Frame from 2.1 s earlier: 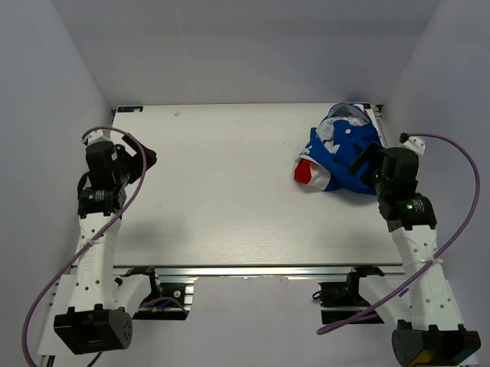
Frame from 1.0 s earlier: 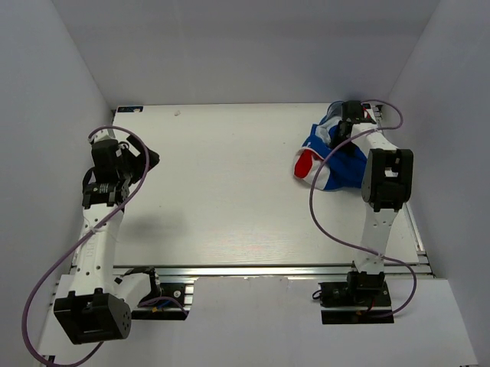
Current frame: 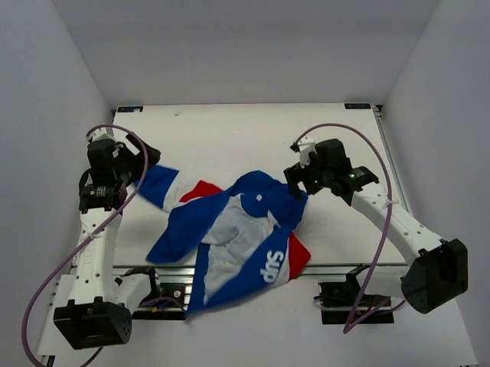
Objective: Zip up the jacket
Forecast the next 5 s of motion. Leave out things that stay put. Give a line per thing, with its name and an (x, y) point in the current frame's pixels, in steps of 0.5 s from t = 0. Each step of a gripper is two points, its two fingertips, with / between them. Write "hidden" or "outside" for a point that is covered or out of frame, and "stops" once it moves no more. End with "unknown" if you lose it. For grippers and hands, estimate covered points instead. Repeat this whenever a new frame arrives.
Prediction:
blue, white and red hooded jacket: (230, 233) (227, 238) (227, 238) (224, 233) (248, 175) (272, 157) (266, 173) (254, 189) stops
robot's left gripper: (138, 167)/(157, 152) (190, 178)/(211, 172) (213, 182)/(234, 186) (231, 180)/(231, 180) (206, 113)/(206, 113) (203, 101)/(203, 101) (225, 85)/(225, 85) (223, 126)/(243, 121) (196, 155)/(219, 146) (189, 203)/(212, 195) (197, 219)/(213, 216)
robot's right gripper: (288, 190)/(307, 178) (291, 186)/(313, 183) (284, 215)/(305, 219) (287, 205)/(287, 205) (299, 134)/(299, 134) (340, 112)/(340, 112) (309, 95)/(309, 95) (268, 137)/(288, 137) (288, 194)/(309, 195) (290, 229)/(312, 231) (287, 218)/(306, 220)

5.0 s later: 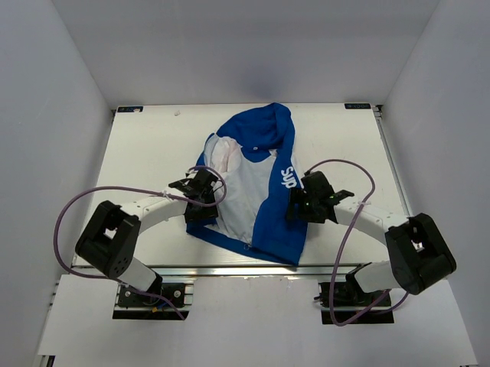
blue, white and red hooded jacket: (252, 189) (252, 185) (252, 183) (256, 186) (262, 191) (263, 190) (272, 177) stops
robot's left gripper: (197, 220)/(212, 216) (201, 215)/(204, 215) (200, 212)/(200, 212) (232, 211)/(232, 211) (244, 259)/(244, 259) (245, 220)/(268, 229) (241, 199)/(262, 201) (235, 198)/(255, 198) (232, 197)/(253, 197) (230, 202)/(251, 202) (230, 201)/(251, 202)
robot's right gripper: (286, 216)/(306, 219) (290, 208)/(310, 211) (291, 205)/(311, 208) (290, 206)/(311, 208) (292, 202)/(313, 204) (301, 191)/(322, 194) (306, 170)/(326, 172) (286, 175)/(308, 173) (277, 216)/(292, 215) (287, 216)/(287, 216) (301, 240)/(302, 240)

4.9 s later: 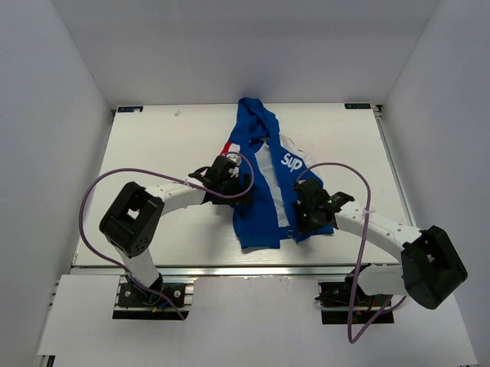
robot's right gripper: (298, 232)/(298, 232) (295, 240)/(307, 237) (289, 231)/(302, 228) (290, 237)/(304, 234) (289, 238)/(302, 235) (293, 239)/(297, 239) (296, 248)/(296, 248) (297, 252)/(298, 252) (289, 247)/(300, 245) (285, 244)/(297, 243) (287, 242)/(290, 242)

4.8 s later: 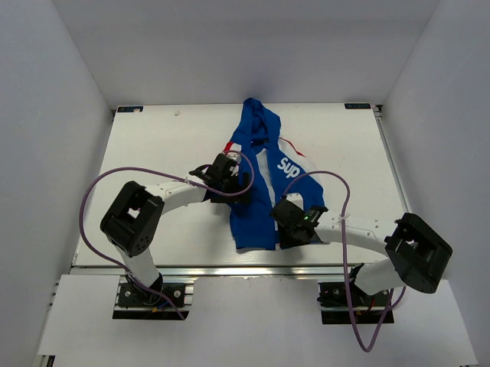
robot's left gripper: (227, 200)/(249, 201) (226, 200)/(248, 201) (235, 197)/(255, 199) (262, 203)/(274, 206) (248, 205)/(266, 209) (251, 236)/(270, 242) (255, 239)/(273, 242) (259, 239)/(259, 239) (256, 221)/(256, 221) (247, 226)/(247, 226) (224, 225)/(250, 227)
robot's right gripper: (284, 243)/(294, 242) (287, 238)/(287, 238) (283, 219)/(283, 219) (277, 218)/(277, 218) (287, 218)/(287, 218) (303, 219)/(303, 219) (304, 221)/(304, 221) (306, 223)/(306, 223) (309, 222)/(309, 222) stops

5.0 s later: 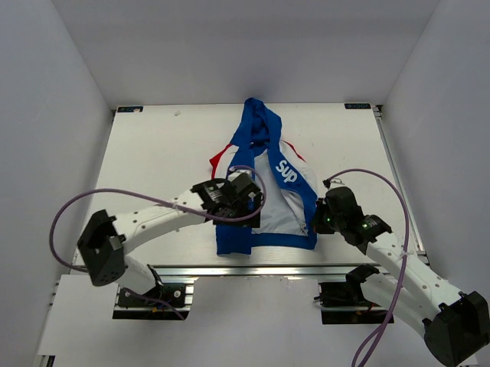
robot's left gripper: (230, 222)/(255, 224) (243, 227)/(245, 227) (219, 233)/(219, 233) (192, 235)/(211, 233) (202, 253)/(224, 253) (210, 257)/(213, 258) (224, 249)/(224, 249) (258, 204)/(258, 204) (264, 195)/(264, 195) (268, 195)/(268, 195) (259, 187)/(259, 187)
robot's right gripper: (311, 223)/(311, 223) (311, 223)/(311, 223) (311, 223)/(311, 223) (310, 225)/(310, 225) (308, 226)/(308, 226) (308, 226)/(308, 226) (302, 224)/(302, 224) (277, 213)/(277, 213) (271, 203)/(271, 203) (273, 185)/(273, 185) (275, 184)/(275, 184)

